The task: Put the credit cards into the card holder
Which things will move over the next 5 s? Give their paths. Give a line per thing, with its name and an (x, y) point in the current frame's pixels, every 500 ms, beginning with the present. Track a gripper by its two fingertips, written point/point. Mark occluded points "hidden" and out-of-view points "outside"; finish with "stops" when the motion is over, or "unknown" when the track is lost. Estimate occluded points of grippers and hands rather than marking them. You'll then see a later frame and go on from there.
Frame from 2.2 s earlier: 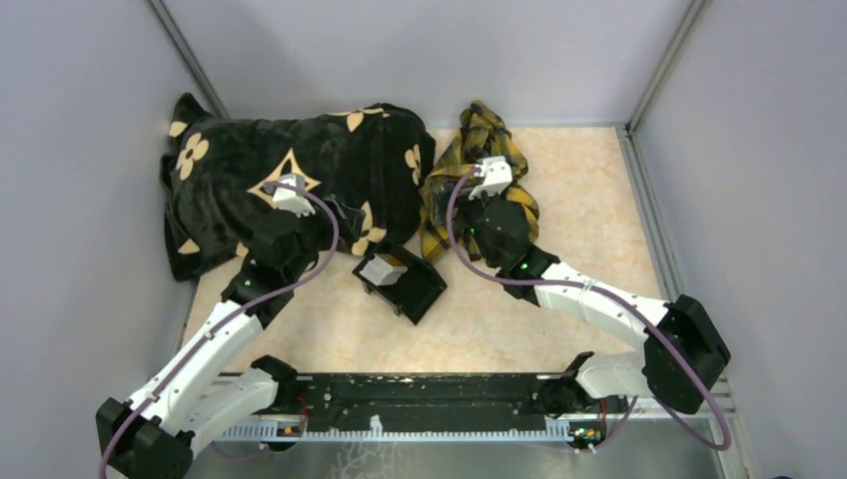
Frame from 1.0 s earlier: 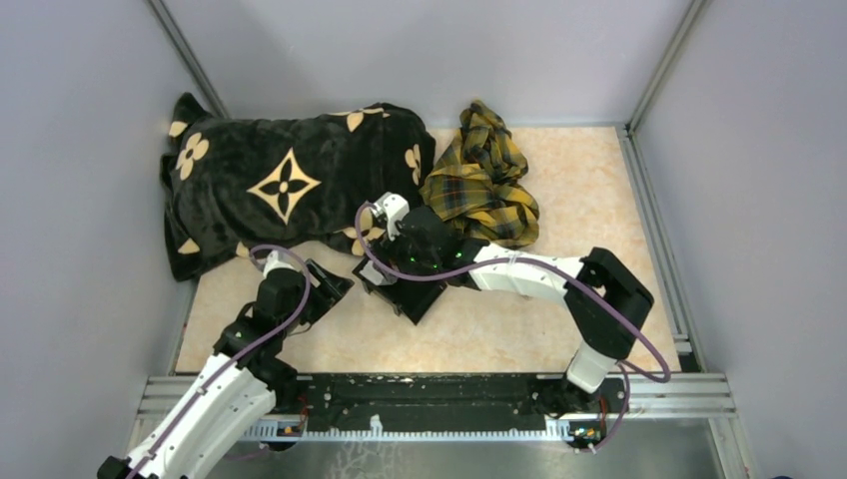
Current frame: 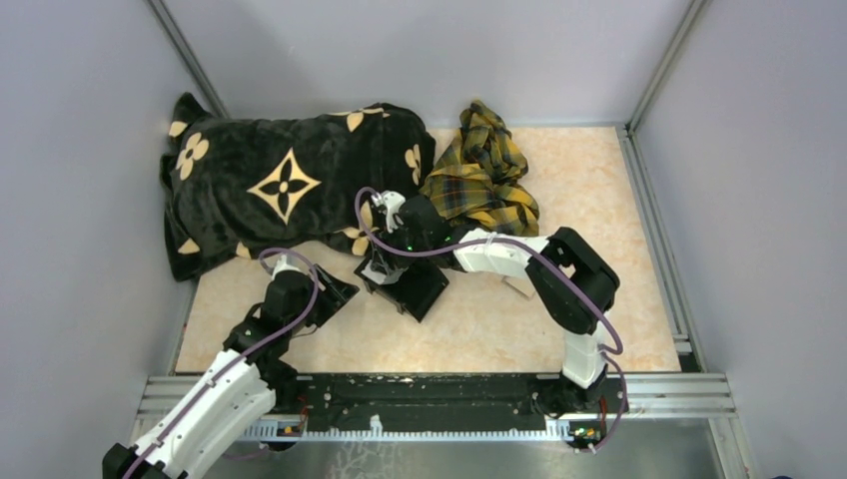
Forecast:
gold credit card with black stripe: hidden hidden hidden hidden hidden (413, 244) (415, 260) (417, 276) (419, 289) (425, 285) (445, 284)
robot's left gripper: (341, 302)/(356, 288) (345, 304)/(360, 290) (352, 303)/(366, 290) (354, 299)/(369, 286) (347, 286)/(366, 272) (343, 263)/(367, 255) (376, 265)/(390, 276) (399, 279)/(407, 295) (414, 287)/(415, 290) (419, 285)/(419, 285) (445, 287)/(445, 287)
robot's right gripper: (372, 267)/(387, 256) (376, 262)/(383, 258) (379, 263)/(383, 260) (383, 256)/(384, 255) (396, 242)/(396, 242) (413, 230)/(413, 230) (428, 266)/(428, 266) (425, 274)/(425, 274) (420, 272)/(420, 272) (427, 266)/(434, 261) (452, 278)/(464, 273)

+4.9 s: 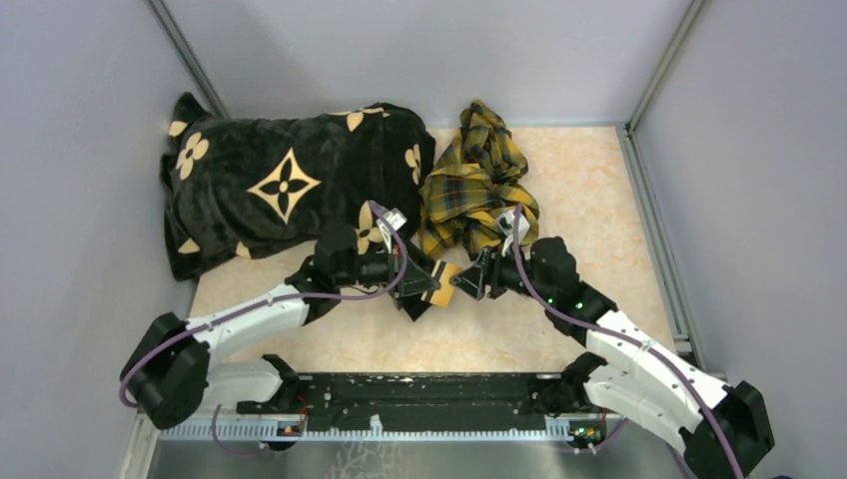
gold credit card with black stripe: (442, 283) (464, 279) (486, 267) (513, 258) (535, 276) (548, 285) (551, 281) (551, 281) (549, 279) (545, 277) (541, 275)
robot's left gripper: (440, 285)/(440, 285) (458, 282)/(458, 282) (466, 271)/(467, 272) (483, 254)/(498, 258) (488, 274)/(506, 282) (489, 271)/(506, 279) (493, 264)/(511, 273) (489, 251)/(507, 258) (477, 242)/(510, 254) (448, 213)/(482, 218) (454, 214)/(478, 215)
robot's right gripper: (451, 277)/(463, 271) (457, 278)/(466, 275) (468, 275)/(468, 275) (512, 263)/(512, 263) (546, 284)/(546, 284) (556, 289)/(556, 289) (551, 287)/(551, 287) (549, 284)/(549, 284) (547, 281)/(547, 281) (542, 280)/(542, 280) (538, 277)/(538, 277)

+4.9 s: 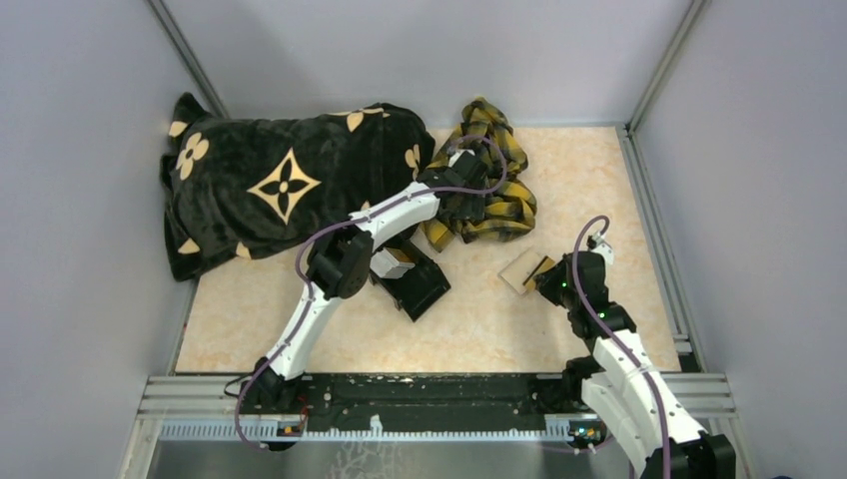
yellow plaid cloth: (480, 177) (520, 167) (555, 170) stops
robot's left gripper: (448, 213)/(476, 214) (510, 203)/(510, 203) (554, 189)/(567, 198) (515, 170)/(537, 178) (487, 211)/(517, 218) (485, 244)/(509, 251) (487, 254)/(508, 261) (491, 254)/(510, 259) (494, 259)/(511, 264) (493, 265)/(510, 272) (486, 258)/(505, 265)

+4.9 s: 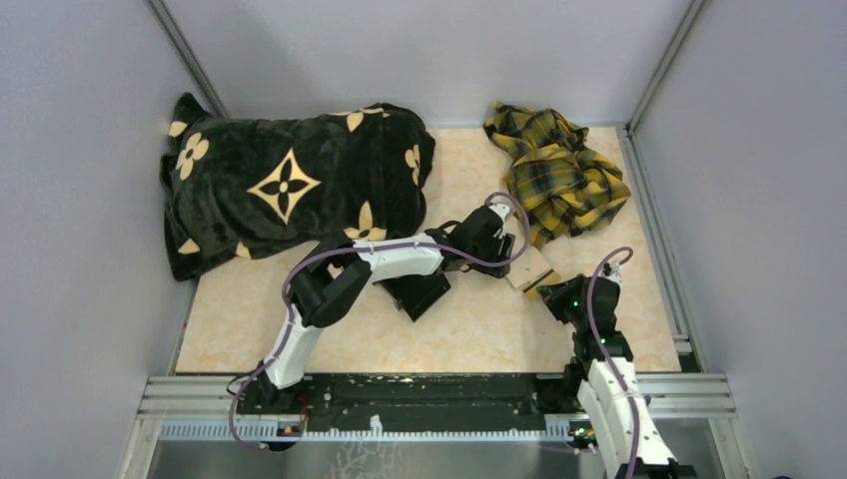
robot's left gripper: (488, 260)/(507, 268) (483, 246)/(502, 253) (490, 236)/(507, 243) (499, 246)/(514, 254) (501, 260)/(514, 267) (496, 271)/(509, 276) (496, 286)/(509, 291) stops

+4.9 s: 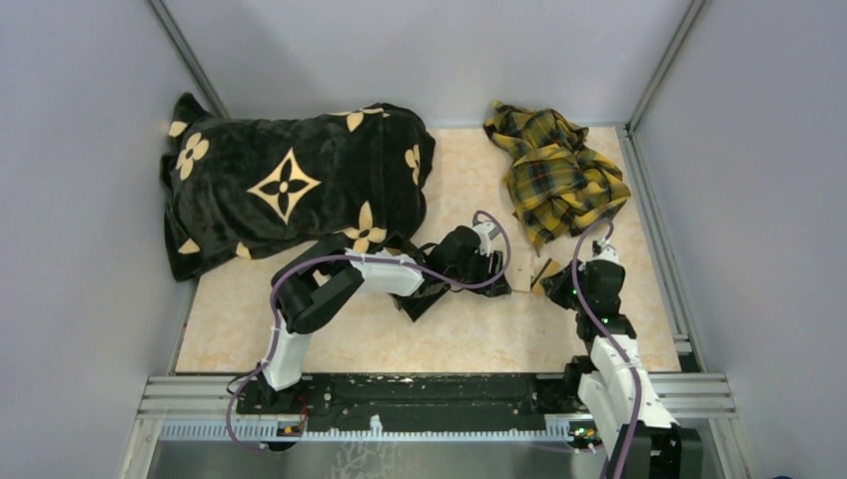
gold credit card with black stripe: (547, 277) (546, 277) (545, 276) (543, 274) (539, 270) (538, 270) (537, 270) (537, 268) stops
robot's left gripper: (495, 286)/(508, 291) (495, 286)/(508, 291) (495, 286)/(508, 291) (495, 286)/(508, 291) (489, 286)/(504, 291) (482, 287)/(498, 292) (476, 285)/(493, 290) stops
robot's right gripper: (544, 280)/(544, 280) (543, 280)/(543, 280) (541, 280)/(541, 280) (538, 277)/(538, 277) (534, 275)/(534, 275) (532, 274)/(533, 274) (532, 275)/(532, 275) (532, 273)/(533, 273) (533, 270)/(533, 270) (534, 266)/(534, 267) (527, 267)/(527, 267)

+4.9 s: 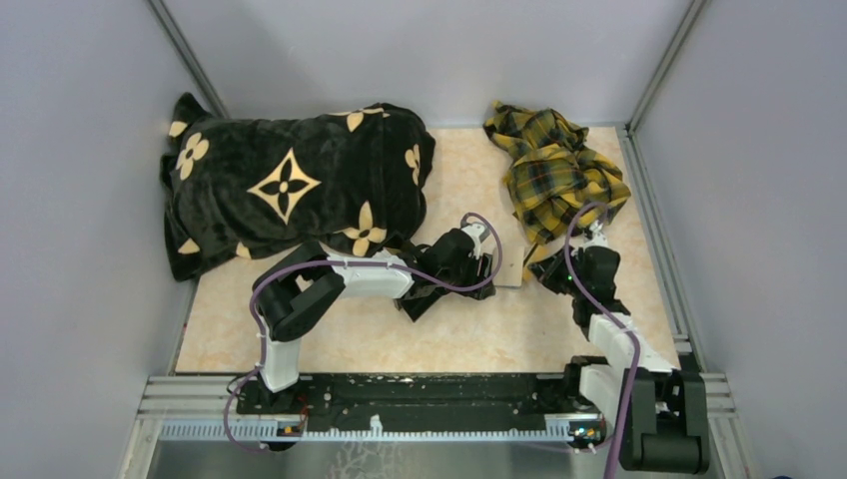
gold credit card with black stripe: (536, 262) (526, 263) (516, 261) (501, 259) (487, 260) (480, 256) (473, 253) (466, 251) stops
beige card holder with blue lining: (508, 266) (501, 267) (495, 267) (490, 267) (484, 268) (474, 266) (465, 263) (458, 262) stops
black plastic card bin: (406, 279) (405, 277) (400, 274) (392, 271) stops
robot's left gripper: (475, 284)/(492, 290) (472, 284)/(489, 290) (457, 286)/(474, 292) (436, 293)/(454, 298) (423, 298)/(441, 303) (421, 296)/(440, 300) (434, 270)/(453, 275) (433, 254)/(453, 261) (425, 248)/(444, 254) (430, 250)/(449, 258) (436, 255)/(443, 258)
robot's right gripper: (530, 266)/(530, 266) (515, 271)/(515, 271) (507, 266)/(507, 266) (495, 263)/(495, 263) (483, 265)/(483, 265) (472, 258)/(472, 258) (461, 256)/(461, 256) stops

